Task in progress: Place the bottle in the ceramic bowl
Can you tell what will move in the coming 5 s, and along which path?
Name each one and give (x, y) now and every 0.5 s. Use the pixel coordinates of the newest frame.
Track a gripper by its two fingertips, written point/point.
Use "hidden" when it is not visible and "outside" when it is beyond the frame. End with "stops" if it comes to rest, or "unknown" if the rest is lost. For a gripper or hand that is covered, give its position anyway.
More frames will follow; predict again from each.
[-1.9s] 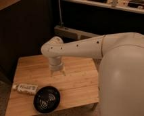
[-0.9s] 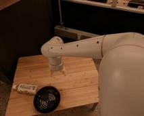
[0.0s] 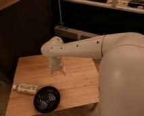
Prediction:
robot's right gripper: (51, 75)/(65, 74) (53, 69)/(66, 67) (50, 63)/(61, 60) (38, 66)/(48, 62) (29, 71)/(39, 65) (29, 74)/(37, 68) (28, 82)/(36, 75) (26, 85)/(34, 77) (29, 84)/(36, 76) (29, 85)/(35, 78) (27, 89)/(32, 81)

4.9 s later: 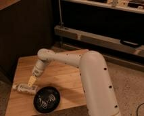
clear plastic bottle with white label: (26, 89) (26, 89) (26, 89) (26, 90) (26, 90) (26, 90) (25, 91) (24, 92) stops
robot's right gripper: (27, 87)/(33, 80) (25, 92)/(30, 84) (26, 94)/(31, 86) (26, 95)/(31, 87) (26, 95)/(32, 87) (26, 96)/(33, 87) (27, 95)/(32, 89) (27, 95)/(32, 90) (27, 96)/(32, 90) (27, 97)/(32, 90) (26, 98)/(34, 89)

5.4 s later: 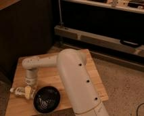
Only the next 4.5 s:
clear plastic bottle with white label: (23, 92) (23, 92) (24, 93) (22, 93) (27, 95) (33, 99) (41, 100) (46, 99) (53, 101) (52, 97)
robot's right gripper: (27, 98)/(34, 89) (29, 95)/(32, 92) (30, 94)/(31, 93) (29, 91)/(29, 91) (31, 90)/(32, 89) (38, 93)/(39, 92) (44, 100)/(50, 91) (45, 102)/(53, 90) stops

